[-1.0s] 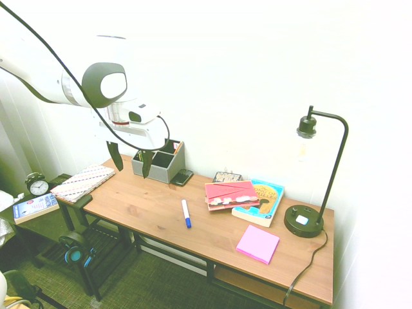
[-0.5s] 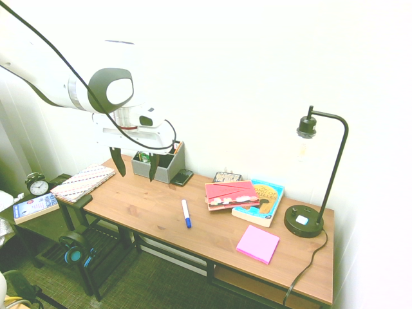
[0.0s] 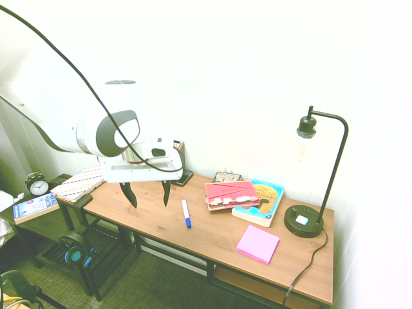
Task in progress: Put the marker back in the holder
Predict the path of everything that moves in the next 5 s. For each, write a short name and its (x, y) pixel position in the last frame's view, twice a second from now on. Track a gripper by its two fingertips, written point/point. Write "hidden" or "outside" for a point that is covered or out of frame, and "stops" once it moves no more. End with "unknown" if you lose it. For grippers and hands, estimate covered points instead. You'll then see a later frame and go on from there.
white marker with blue cap: (186, 214) (186, 214) (186, 214) (186, 214) (186, 214) (186, 214) (183, 214) (184, 213) (159, 173) (145, 154) (139, 147)
gripper: (165, 202)/(138, 203) (175, 215)/(149, 218) (186, 217)/(161, 220) (192, 216)/(168, 219) (194, 218)/(170, 220) (190, 218)/(172, 220) (187, 221)/(176, 222) (184, 220)/(182, 220) (160, 176)/(158, 175) (133, 149)/(132, 149) (134, 145)/(133, 143)

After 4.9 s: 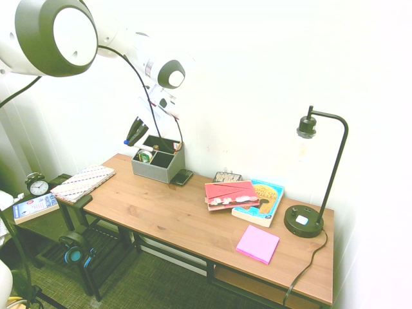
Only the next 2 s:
white marker with blue cap: (138, 146) (145, 151) (152, 155) (156, 160) (156, 165)
gripper: (132, 143)/(131, 142) (140, 151)/(139, 150) (147, 155)/(147, 154) (152, 158)/(151, 156) (156, 156)/(152, 149)

